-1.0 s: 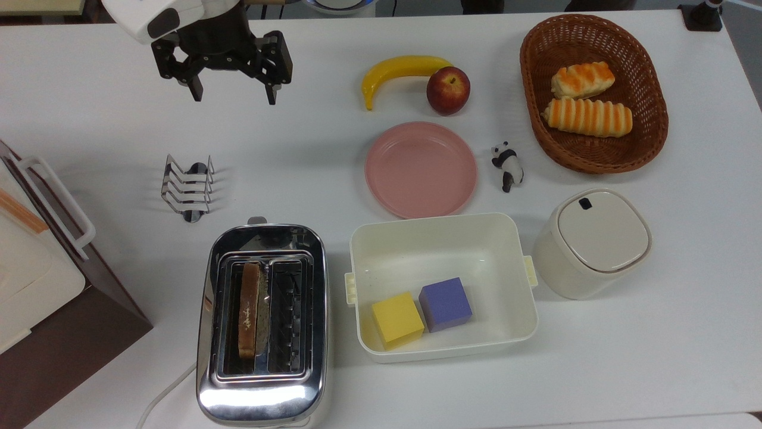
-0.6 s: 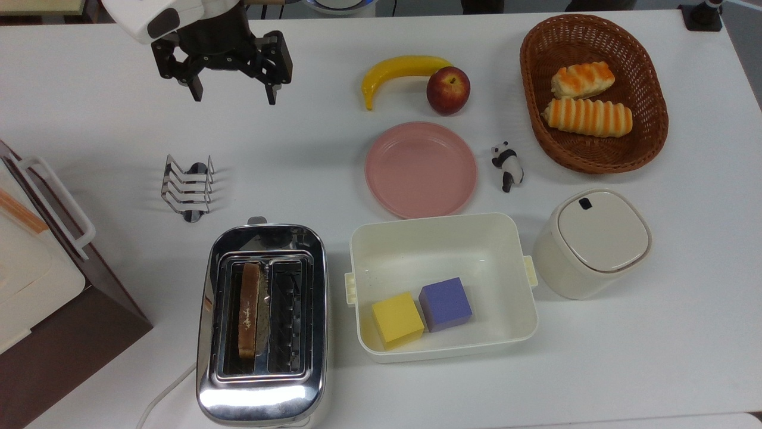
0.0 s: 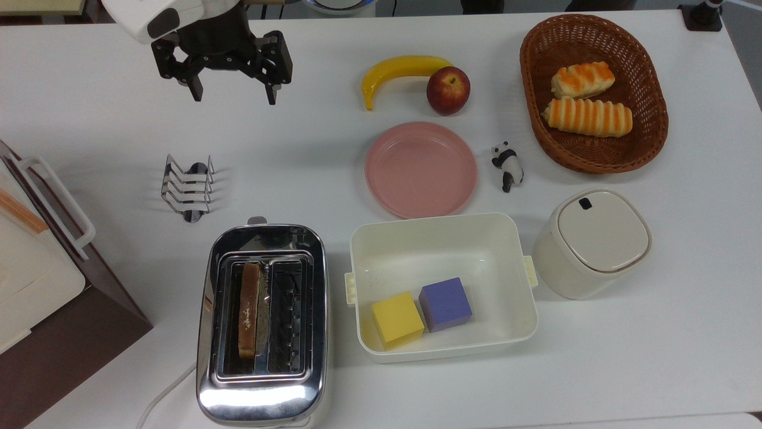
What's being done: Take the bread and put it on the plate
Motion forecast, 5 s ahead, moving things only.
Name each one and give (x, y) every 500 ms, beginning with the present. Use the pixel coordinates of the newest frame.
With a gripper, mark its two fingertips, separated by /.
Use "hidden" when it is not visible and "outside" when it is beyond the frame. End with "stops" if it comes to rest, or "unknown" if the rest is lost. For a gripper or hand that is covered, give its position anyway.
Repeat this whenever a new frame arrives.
gripper: (203, 97)/(270, 100) (201, 103)/(269, 106) (199, 136)/(269, 140) (208, 199)/(277, 202) (223, 249)/(291, 255) (229, 263)/(296, 269) (244, 274)/(278, 278) (249, 276)/(268, 278) (252, 277)/(254, 277) (252, 277)/(254, 277) (237, 259)/(239, 259)

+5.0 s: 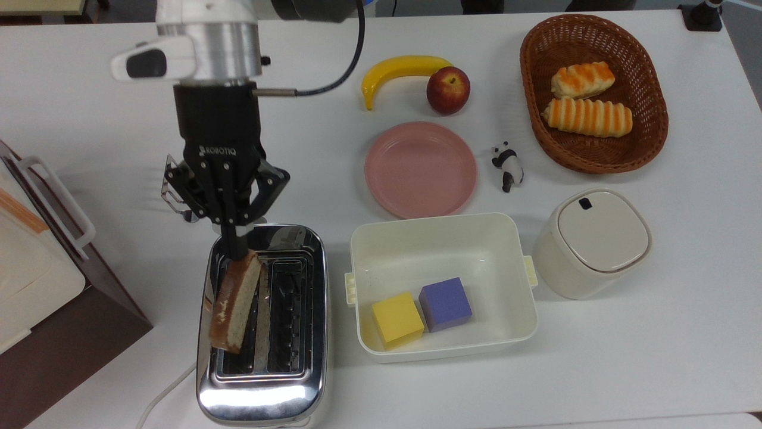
slice of brown bread: (236, 300) (213, 264) (240, 191) (285, 142) (347, 115) (374, 125) (385, 142) (402, 152) (414, 155) (429, 160) (431, 161)
gripper: (236, 258)/(238, 258) (209, 213)/(211, 213) (231, 147)/(233, 147) (287, 105)/(289, 105) (349, 89)/(350, 89) (386, 107)/(388, 107) (398, 128)/(399, 127) (415, 139)/(416, 139) (429, 143)/(441, 139) (413, 144)/(467, 130) (360, 133)/(422, 123)

